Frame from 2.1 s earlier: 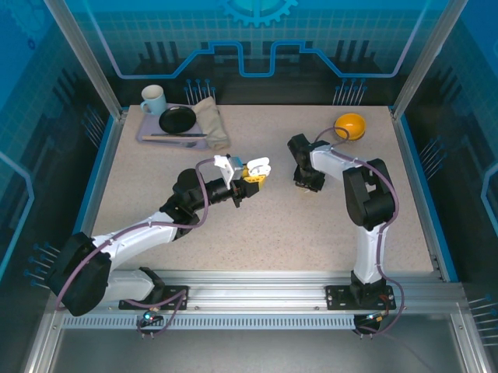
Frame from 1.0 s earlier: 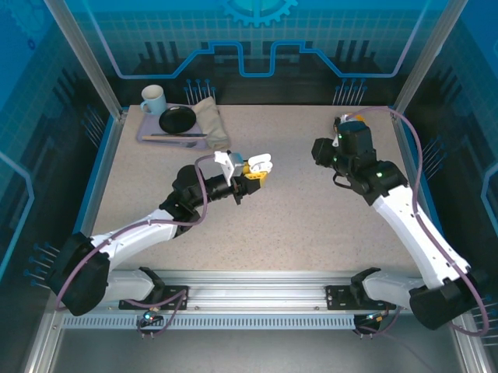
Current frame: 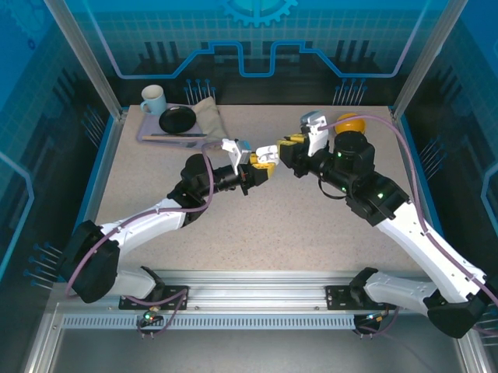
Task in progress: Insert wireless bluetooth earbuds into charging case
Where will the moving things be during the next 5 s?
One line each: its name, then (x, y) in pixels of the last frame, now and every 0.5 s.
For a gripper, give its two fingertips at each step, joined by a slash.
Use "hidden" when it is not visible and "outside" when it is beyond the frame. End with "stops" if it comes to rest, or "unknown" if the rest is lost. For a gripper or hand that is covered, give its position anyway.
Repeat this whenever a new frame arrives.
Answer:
robot's right gripper: (285, 138)/(291, 136) (281, 143)/(287, 141) (281, 144)/(287, 142) (282, 143)/(288, 141) (282, 144)/(286, 142) (276, 148)/(281, 146) (276, 151)/(285, 146) (279, 146)/(296, 139) (293, 130)/(311, 128) (292, 139)/(304, 139) (285, 143)/(295, 142)

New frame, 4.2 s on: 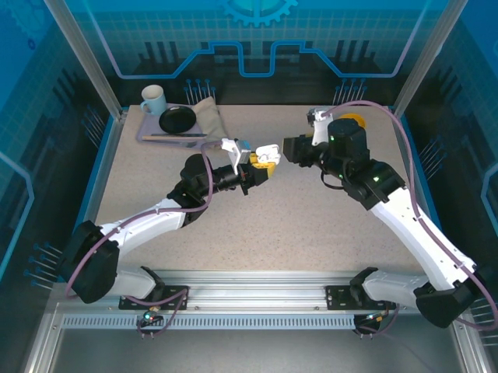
white wireless earbud: (273, 157) (273, 156) (273, 156) (272, 155) hidden hidden (273, 156) hidden hidden (316, 186) hidden
robot's right gripper: (291, 136)/(306, 136) (290, 140)/(301, 140) (284, 144)/(294, 143) (285, 145)/(295, 143) (277, 142)/(294, 139) (270, 146)/(287, 143) (283, 144)/(299, 142) (277, 145)/(292, 144) (283, 145)/(295, 144) (293, 142)/(305, 142) (329, 172)/(344, 180)

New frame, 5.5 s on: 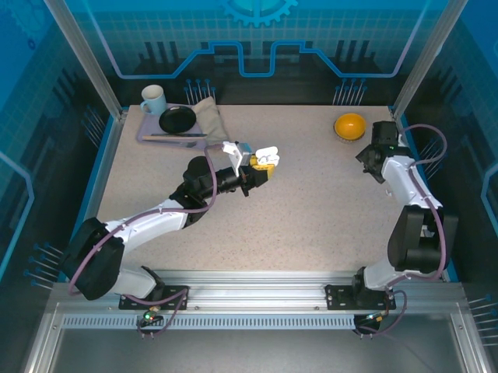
white charging case: (268, 156) (269, 155) (270, 153) (270, 151) (268, 150) (269, 150) (271, 148) (272, 147) (271, 148) (269, 153) (268, 161)
white wireless earbud: (388, 193) (388, 192) (388, 192) hidden hidden hidden hidden (386, 192) (378, 193) (360, 200) (336, 209)
robot's left gripper: (269, 158)/(272, 163) (269, 157)/(272, 162) (272, 155)/(275, 160) (272, 154)/(276, 159) (269, 153)/(273, 157) (271, 151)/(274, 155) (273, 150)/(276, 155) (274, 150)/(277, 154) (273, 150)/(276, 154) (268, 151)/(272, 155) (265, 155)/(269, 159)
robot's right gripper: (373, 159)/(385, 173) (392, 180)/(402, 194) (391, 183)/(399, 195) (361, 187)/(370, 197) (374, 175)/(386, 185) (386, 184)/(396, 192) (389, 187)/(400, 196) (389, 188)/(395, 194) (388, 192)/(390, 194) (348, 191)/(351, 193) (311, 218)/(314, 222)

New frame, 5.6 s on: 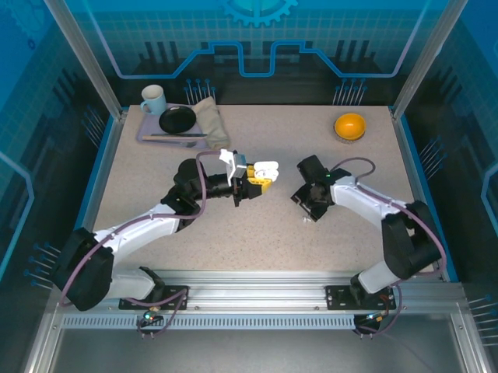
white charging case: (266, 171) (269, 169) (271, 168) (272, 167) (273, 167) (271, 164) (267, 161) (265, 160) stops
robot's left gripper: (269, 171)/(270, 177) (271, 177)/(273, 183) (274, 171)/(276, 177) (275, 168)/(277, 173) (275, 168)/(277, 173) (274, 166)/(276, 171) (268, 161)/(270, 167) stops
robot's right gripper: (303, 200)/(314, 212) (319, 147)/(330, 155) (287, 158)/(287, 158) (275, 161)/(275, 162) (273, 163)/(273, 163) (306, 154)/(314, 157) (307, 204)/(322, 211) (303, 207)/(317, 214) (297, 214)/(311, 219) stops

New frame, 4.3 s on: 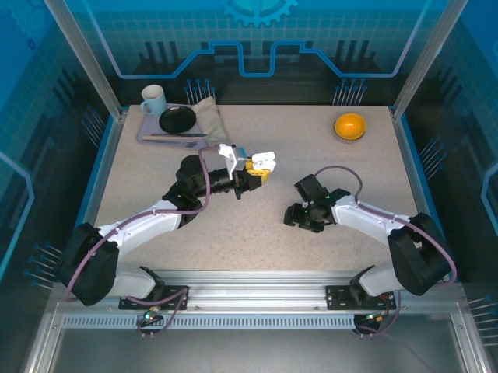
robot's right gripper: (293, 219)/(308, 224) (301, 212)/(317, 218) (291, 219)/(306, 223) (303, 208)/(318, 215) (299, 211)/(311, 219) (300, 213)/(311, 220) (302, 214)/(311, 221) (302, 214)/(309, 219) (306, 213)/(313, 218) (304, 212)/(311, 217) (297, 211)/(306, 217)

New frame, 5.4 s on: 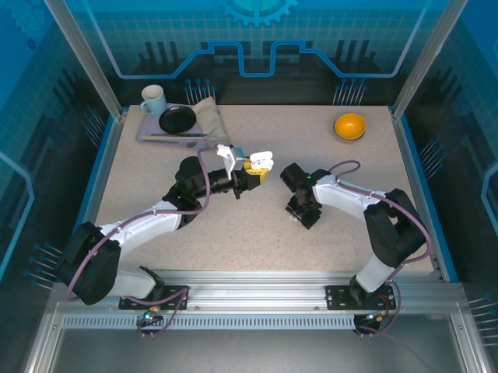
robot's right gripper: (300, 212)/(309, 221) (295, 209)/(302, 219) (295, 189)/(305, 196) (288, 197)/(297, 202) (280, 201)/(290, 205) (276, 207)/(285, 211) (283, 196)/(292, 200) (287, 204)/(297, 207) (285, 207)/(294, 209) (278, 211)/(287, 213) (277, 220)/(286, 221)

